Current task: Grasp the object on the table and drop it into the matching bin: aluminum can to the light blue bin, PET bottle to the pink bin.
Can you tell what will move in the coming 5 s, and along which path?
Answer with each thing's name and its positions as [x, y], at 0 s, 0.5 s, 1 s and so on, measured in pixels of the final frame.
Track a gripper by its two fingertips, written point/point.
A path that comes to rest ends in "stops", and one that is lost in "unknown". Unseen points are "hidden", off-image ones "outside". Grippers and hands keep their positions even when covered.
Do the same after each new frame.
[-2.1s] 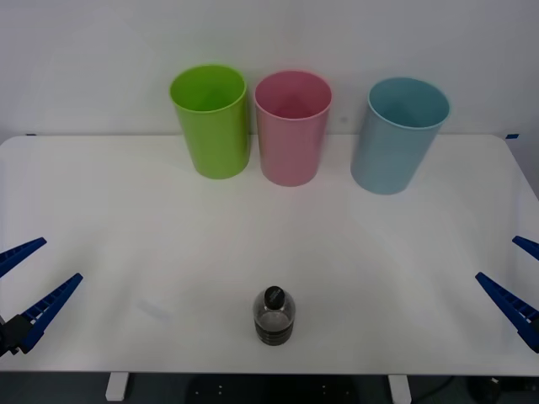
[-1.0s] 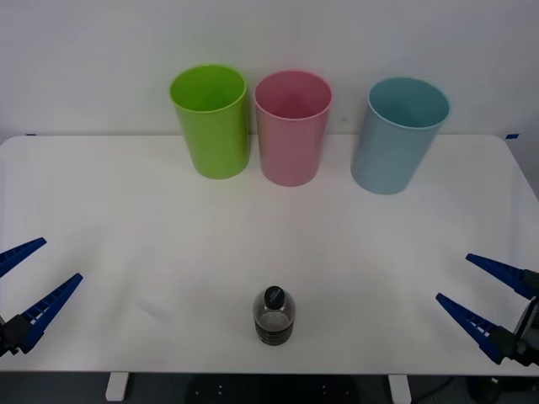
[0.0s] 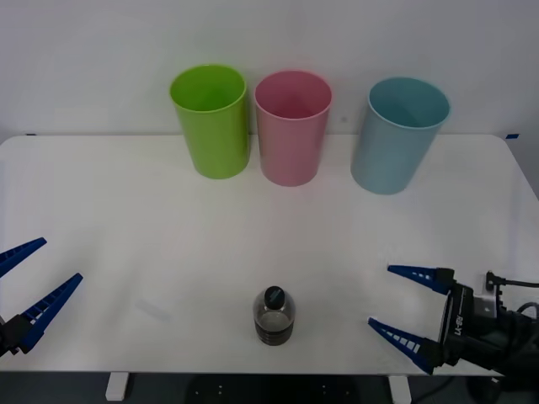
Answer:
PET bottle with black cap: [275, 316] [275, 316] [275, 316] [275, 316] [275, 316] [275, 316] [274, 316] [276, 311] [289, 288] [307, 252] [327, 211]
robot's right gripper: [374, 319]/[391, 270] [345, 336]/[359, 282] [320, 342]/[334, 285] [290, 344]/[306, 288] [270, 344]/[288, 289] [252, 348]/[272, 293] [252, 338]/[268, 297] [258, 318]/[262, 306] [273, 290]/[278, 280] [287, 257]/[293, 248] [307, 213]/[314, 206]

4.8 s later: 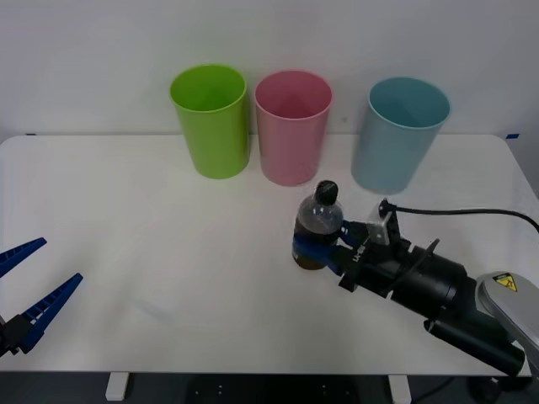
PET bottle with black cap: [318, 227] [340, 186] [352, 140] [357, 91] [339, 54] [311, 37] [293, 29] [293, 26] [288, 104] [286, 137] [288, 137]
robot's right gripper: [298, 230]/[304, 222] [319, 189]/[326, 182] [328, 146]/[335, 140] [332, 95]/[340, 90] [316, 57]/[324, 52] [289, 36]/[298, 32] [273, 31]/[282, 28] [278, 25]/[287, 22] [263, 31]/[301, 18] [272, 39]/[317, 23] [302, 69]/[346, 47]

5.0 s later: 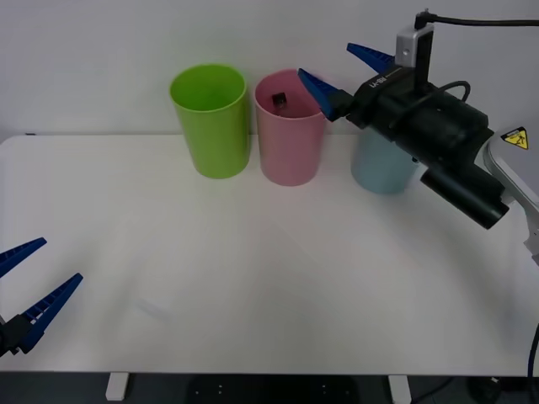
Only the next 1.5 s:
robot's right gripper: [302, 69]/[346, 47] [340, 106]/[379, 75] [382, 158]/[417, 114] [427, 220]/[455, 168]

